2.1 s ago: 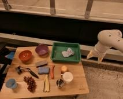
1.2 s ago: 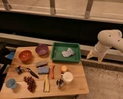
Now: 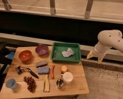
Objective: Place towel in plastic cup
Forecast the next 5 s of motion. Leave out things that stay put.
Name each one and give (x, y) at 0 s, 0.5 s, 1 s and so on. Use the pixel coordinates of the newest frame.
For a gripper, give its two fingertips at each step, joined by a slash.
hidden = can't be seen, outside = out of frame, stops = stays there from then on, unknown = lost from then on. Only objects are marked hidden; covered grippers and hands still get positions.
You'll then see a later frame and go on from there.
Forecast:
robot's right gripper: (89, 58)/(101, 63) (82, 54)/(94, 57) (74, 51)/(86, 53) (73, 51)/(84, 53) (70, 48)/(81, 49) (69, 47)/(80, 49) (68, 47)/(78, 50) (66, 49)/(74, 51) (66, 51)/(75, 53) (67, 52)/(73, 54) (69, 54)/(69, 54)

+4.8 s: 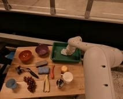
crumpled white towel: (67, 52) (66, 52) (62, 52) (56, 53) (53, 53) (49, 55) (38, 60) (32, 63) (29, 64) (19, 71) (8, 79)
robot's right gripper: (68, 53)/(70, 54) (68, 52)/(69, 53) (66, 48)/(67, 48) (61, 50)/(61, 50) (56, 52)/(57, 52) (54, 53)/(54, 53) (41, 58)/(42, 58) (36, 61)/(36, 61) (34, 62)/(35, 61) (21, 68)/(22, 67) (9, 75)/(10, 74)

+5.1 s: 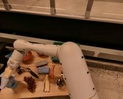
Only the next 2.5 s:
crumpled white towel: (6, 80) (6, 80) (9, 82) (10, 82) (11, 82) (11, 82)
robot's right gripper: (8, 76)/(9, 76) (8, 76)/(9, 76) (8, 80)/(11, 79) (7, 83)/(15, 78) (8, 81)/(17, 77) (9, 78)/(19, 72)

